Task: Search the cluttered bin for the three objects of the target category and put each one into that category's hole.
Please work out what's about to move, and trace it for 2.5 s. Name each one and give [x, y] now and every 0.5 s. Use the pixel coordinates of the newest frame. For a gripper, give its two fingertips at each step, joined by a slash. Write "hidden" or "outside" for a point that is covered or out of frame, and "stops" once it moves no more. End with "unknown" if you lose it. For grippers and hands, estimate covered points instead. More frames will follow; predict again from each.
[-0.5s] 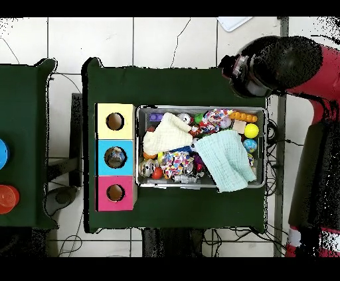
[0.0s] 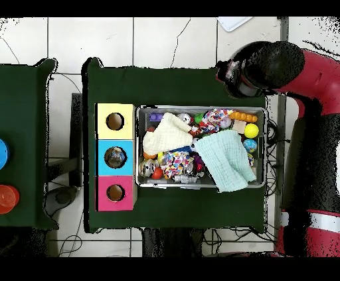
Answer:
gripper: [225, 78]/[237, 83] [220, 85]/[231, 89] [211, 99]/[222, 103] [213, 107]/[224, 110] [221, 127]/[232, 130] [230, 141]/[240, 143]

